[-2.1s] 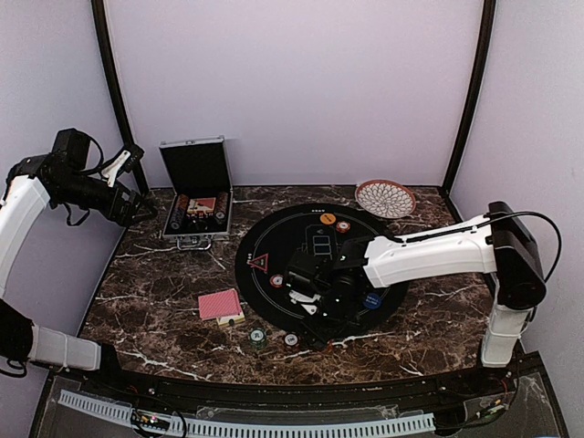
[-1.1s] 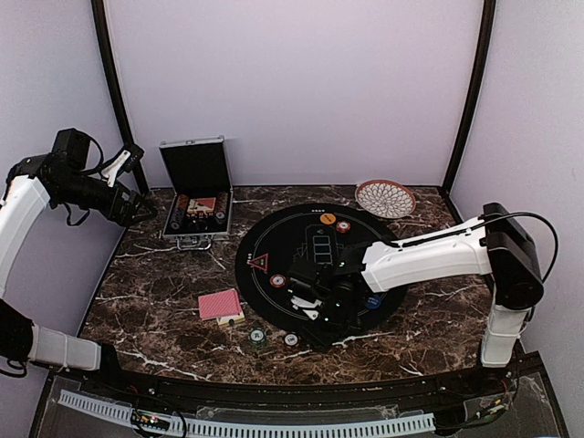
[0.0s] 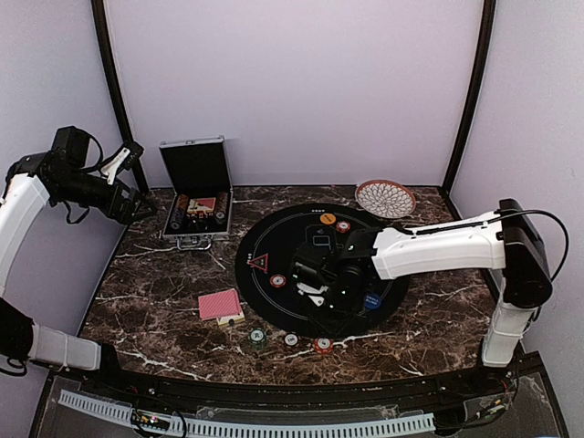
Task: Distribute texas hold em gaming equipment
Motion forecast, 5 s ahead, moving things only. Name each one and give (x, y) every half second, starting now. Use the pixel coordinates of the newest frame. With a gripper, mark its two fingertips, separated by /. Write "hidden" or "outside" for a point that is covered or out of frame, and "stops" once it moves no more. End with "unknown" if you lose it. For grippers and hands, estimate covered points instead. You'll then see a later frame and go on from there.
robot's right gripper: (322, 333)/(333, 322) (343, 320)/(355, 312) (349, 318)/(361, 311) (349, 315)/(367, 305) (306, 312)/(327, 297) (286, 345)/(306, 325) (285, 349)/(303, 331) (286, 349)/(302, 333) (285, 346)/(297, 334) stops

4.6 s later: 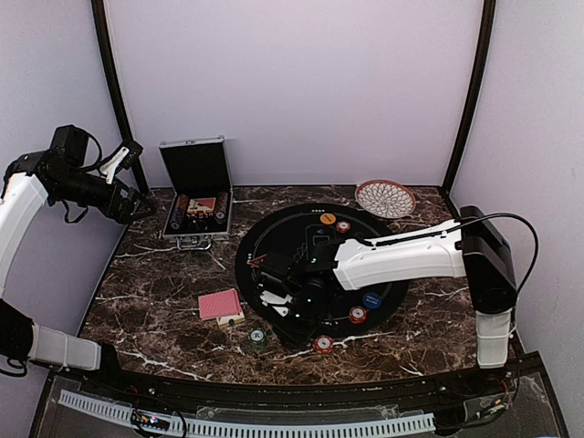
robot's right gripper: (285, 346)/(297, 334) (285, 346)/(296, 335) (282, 339)/(292, 328) (275, 307)/(287, 297) (276, 263)/(288, 257) (275, 265)/(287, 260) (272, 262)/(289, 255) (282, 266)/(300, 257) (279, 337)/(299, 317) (278, 342)/(297, 323) (283, 347)/(300, 329)

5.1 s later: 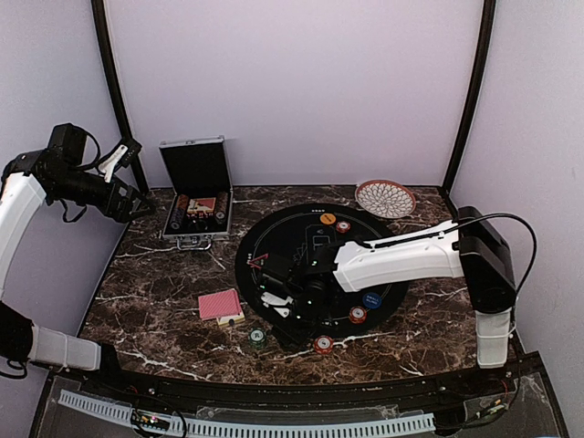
robot's right gripper: (284, 348)/(300, 331) (286, 347)/(297, 335) (286, 348)/(296, 336) (282, 327)/(293, 316) (320, 243)/(333, 238) (317, 233)/(330, 230) (320, 230)/(332, 228) (317, 232)/(334, 229) (312, 232)/(329, 228) (281, 299)/(303, 282) (279, 345)/(298, 324)

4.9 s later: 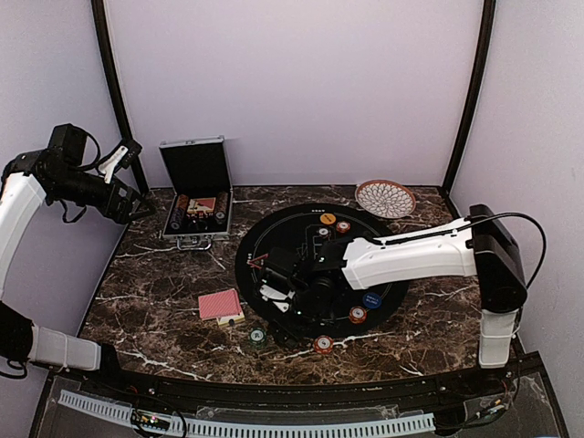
robot's right gripper: (278, 343)/(298, 322) (281, 349)/(299, 330) (284, 350)/(298, 335) (286, 349)/(296, 337) (285, 347)/(295, 335) (309, 328)/(320, 318) (323, 312)/(335, 304) (357, 279)/(371, 275) (381, 282)/(394, 279) (377, 282)/(396, 278) (328, 268)/(354, 258)

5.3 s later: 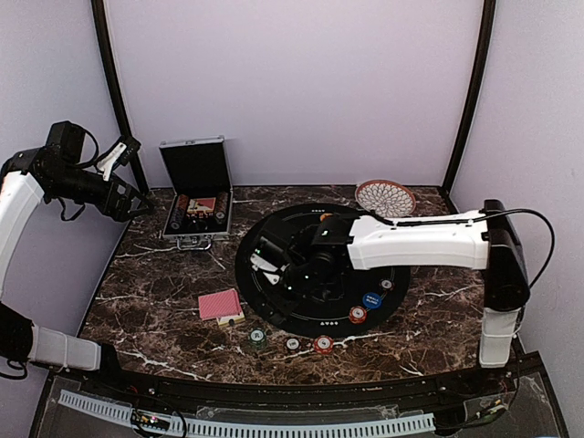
robot's right gripper: (263, 314)/(288, 292) (249, 345)/(267, 319) (250, 348)/(265, 326) (251, 348)/(263, 330) (251, 349)/(263, 331) (251, 348)/(262, 331) (250, 349)/(262, 331) (249, 350)/(262, 330) (251, 349)/(263, 331) (253, 347)/(261, 334) (251, 337)/(260, 325)

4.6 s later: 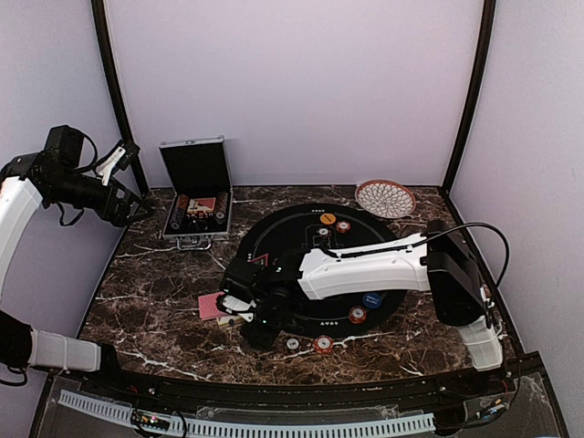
robot's right gripper: (253, 346)/(261, 334) (250, 332)/(259, 320) (275, 281)/(286, 272) (277, 288)/(288, 279) (266, 303)/(277, 295) (257, 297)/(267, 289) (259, 300)/(272, 289) (261, 299)/(279, 284) (246, 349)/(263, 322) (249, 354)/(264, 329) (252, 352)/(263, 333)

